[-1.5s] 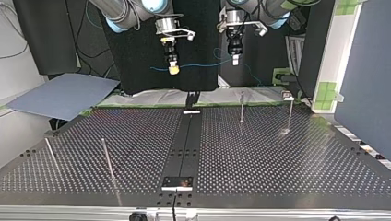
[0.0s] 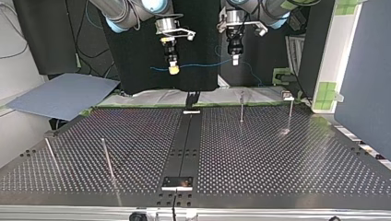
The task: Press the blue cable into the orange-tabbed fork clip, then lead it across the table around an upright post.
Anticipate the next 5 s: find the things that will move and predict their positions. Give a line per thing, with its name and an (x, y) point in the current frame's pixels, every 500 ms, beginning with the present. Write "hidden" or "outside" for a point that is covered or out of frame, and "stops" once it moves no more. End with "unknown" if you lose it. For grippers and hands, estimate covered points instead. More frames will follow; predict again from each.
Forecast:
robot's right gripper: (175, 70) (175, 70) (175, 70) (175, 70) (175, 70) (177, 68) (178, 63) (178, 63) (178, 62) (180, 74) (176, 79)

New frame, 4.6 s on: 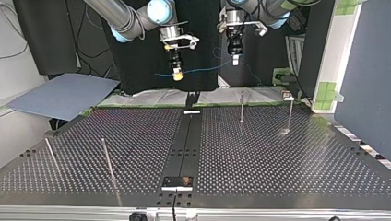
blue cable: (211, 68) (210, 68) (210, 68) (213, 67) (215, 73) (216, 72) (217, 72) (217, 76) stops
robot's left gripper: (235, 64) (235, 64) (236, 64) (246, 61) (252, 70) (253, 70) (253, 69) (251, 74) (250, 78) stops
robot's right gripper: (179, 76) (176, 79) (175, 80) (175, 79) (175, 79) (180, 77) (178, 77) (179, 83) (179, 85) (182, 84) (185, 82)

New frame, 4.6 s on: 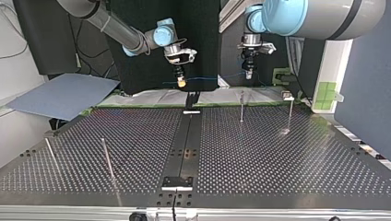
blue cable: (217, 78) (218, 79) (219, 82) (220, 84) (221, 86) (222, 87) (221, 87) (221, 87) (219, 89) (218, 91) (217, 93)
robot's left gripper: (249, 78) (248, 78) (250, 81) (252, 84) (253, 88) (255, 90) (255, 90) (253, 90) (253, 93) (254, 97) (255, 100)
robot's right gripper: (183, 83) (185, 83) (187, 87) (188, 89) (189, 91) (189, 91) (189, 91) (188, 91) (186, 92) (183, 95) (181, 94)

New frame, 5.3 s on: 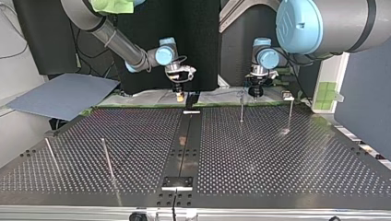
robot's left gripper: (255, 102) (254, 107) (255, 110) (262, 109) (262, 101) (254, 86) (251, 84) (249, 87) (247, 90) (246, 86) (246, 86)
robot's right gripper: (181, 97) (176, 105) stops

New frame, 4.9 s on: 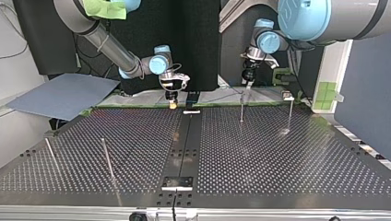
robot's left gripper: (246, 86) (247, 85) (241, 81) (231, 87) (222, 89) (225, 91) (224, 90) (223, 97) (223, 97) (223, 101) (227, 103)

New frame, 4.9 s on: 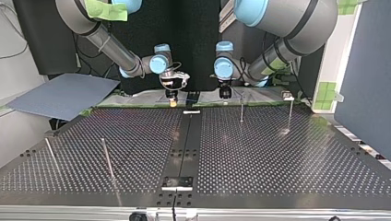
blue cable: (210, 101) (210, 101) (208, 103) (207, 106) (206, 109) (203, 117) (201, 127) (183, 140) (165, 152) (147, 165) (123, 165)
robot's left gripper: (226, 103) (225, 103) (222, 105) (218, 104) (219, 109) (222, 116) (223, 128) (227, 150) (213, 156) (203, 167) (182, 163)
robot's right gripper: (174, 102) (174, 102) (172, 105) (171, 111) (172, 115) (171, 122) (165, 137) (150, 153) (113, 163) (74, 168) (44, 170)

